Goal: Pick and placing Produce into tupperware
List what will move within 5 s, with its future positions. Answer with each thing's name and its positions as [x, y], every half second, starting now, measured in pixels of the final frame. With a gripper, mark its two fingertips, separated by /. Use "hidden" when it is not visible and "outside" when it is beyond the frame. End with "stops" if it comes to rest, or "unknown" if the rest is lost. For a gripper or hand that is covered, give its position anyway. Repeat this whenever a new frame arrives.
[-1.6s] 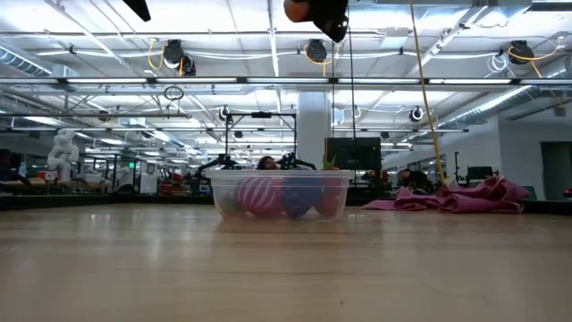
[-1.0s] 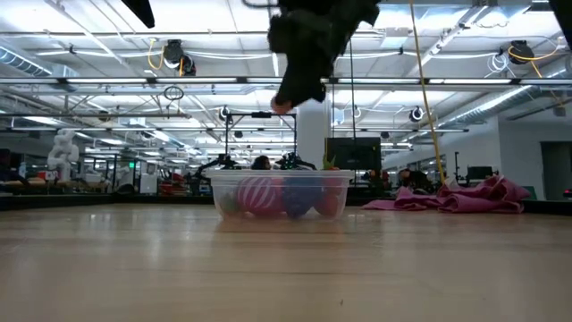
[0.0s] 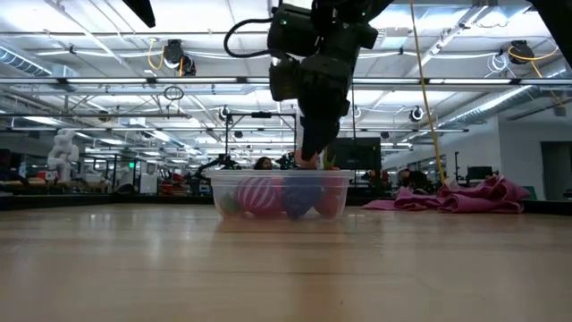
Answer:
small orange-pink toy fruit: [307, 158] [307, 163] [308, 167] [308, 170] hidden hidden hidden hidden hidden hidden hidden
robot's left gripper: [153, 28]/[153, 25] [153, 28]/[153, 25] [153, 28]/[153, 25] [153, 28]/[153, 25] [155, 19]/[155, 17] outside outside [114, 8]/outside [113, 18]/outside [118, 35]/[112, 11] [146, 57]/[140, 35]
robot's right gripper: [311, 157]/[312, 161] [316, 163]/[316, 167] [315, 163]/[315, 166] [314, 161]/[314, 168] [295, 107]/[296, 118] outside outside outside outside outside outside

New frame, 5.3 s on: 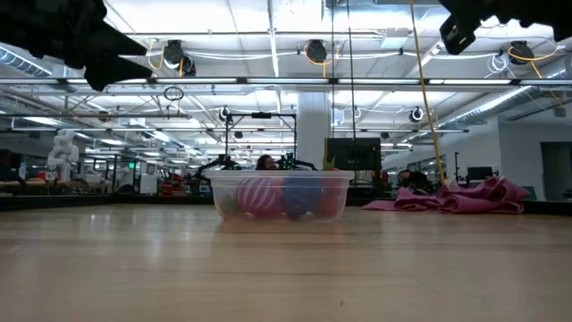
robot's left gripper: [153, 72]/[147, 52] [142, 49]/[136, 27] [133, 53]/[122, 29] [143, 87]/[132, 70] [141, 112]/[134, 99] [145, 101]/[138, 87] [144, 102]/[138, 87] [143, 106]/[140, 84] stops
robot's right gripper: outside outside outside [483, 23]/[454, 49] [463, 70]/[443, 89] [462, 67]/[441, 87] [448, 76]/[432, 90] [436, 102]/[426, 109] [434, 95]/[426, 110] stops

